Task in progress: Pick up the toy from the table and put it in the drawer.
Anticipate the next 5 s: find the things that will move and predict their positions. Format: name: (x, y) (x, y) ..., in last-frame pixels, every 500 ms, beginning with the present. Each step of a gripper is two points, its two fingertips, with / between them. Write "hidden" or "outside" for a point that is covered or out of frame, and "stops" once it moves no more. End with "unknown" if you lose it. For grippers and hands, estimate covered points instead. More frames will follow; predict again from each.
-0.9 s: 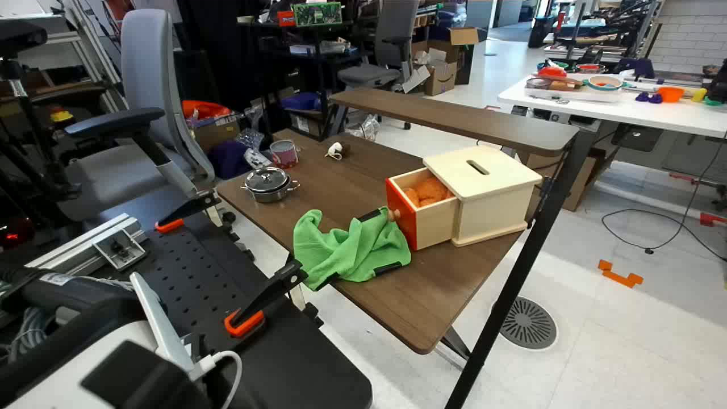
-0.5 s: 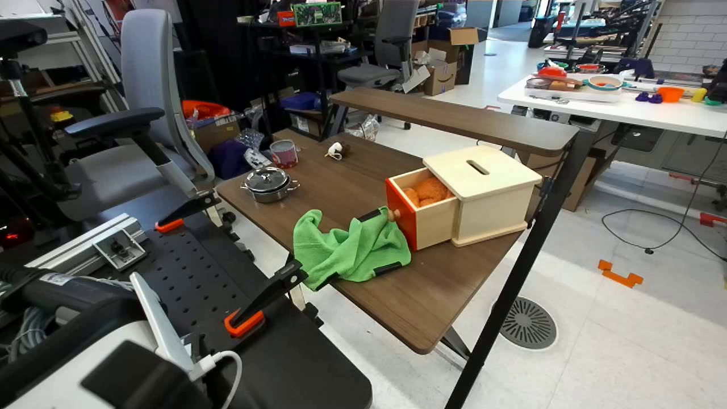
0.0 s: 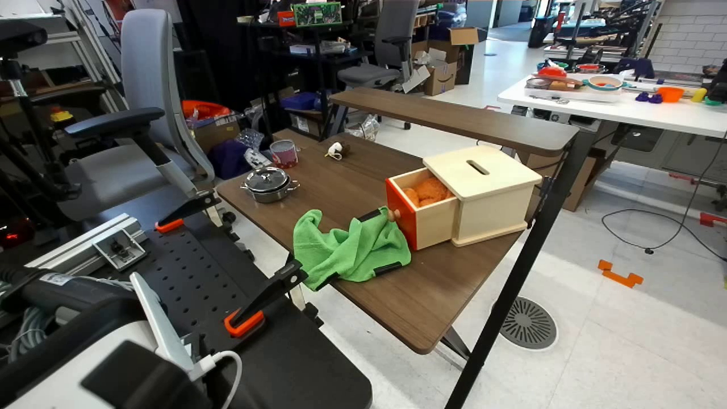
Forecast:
gripper: outside outside (242, 32)/(208, 34) (290, 102)/(256, 101) (310, 121)/(278, 118) (330, 127)/(301, 124) (341, 132)/(314, 129) (346, 138)/(320, 135) (349, 149)/(328, 146) (342, 152)/(336, 152) (338, 149)/(334, 149)

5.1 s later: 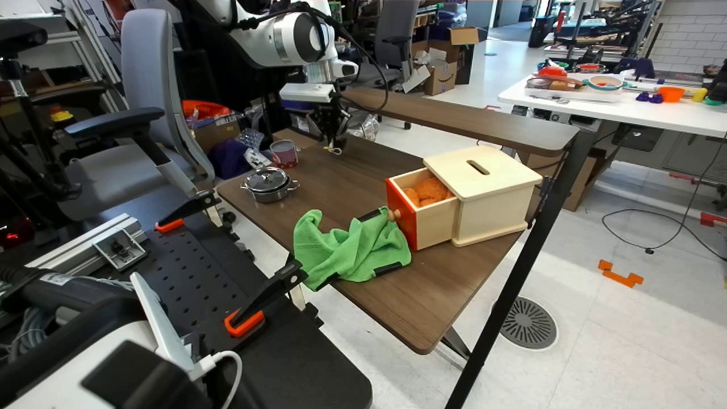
small brown and white plush toy: (335, 143) (348, 124) (370, 101) (394, 115) (417, 130) (419, 163) (418, 172) (422, 178) (423, 185) stops
gripper: (338, 147)/(334, 147) (349, 127)/(345, 126) (370, 105)/(366, 104) (396, 99)/(391, 97) (414, 133)/(409, 131) (416, 167)/(411, 164) (414, 177)/(409, 173) (418, 183)/(413, 179) (421, 190)/(416, 187) (428, 185)/(409, 175) (432, 139)/(397, 126)

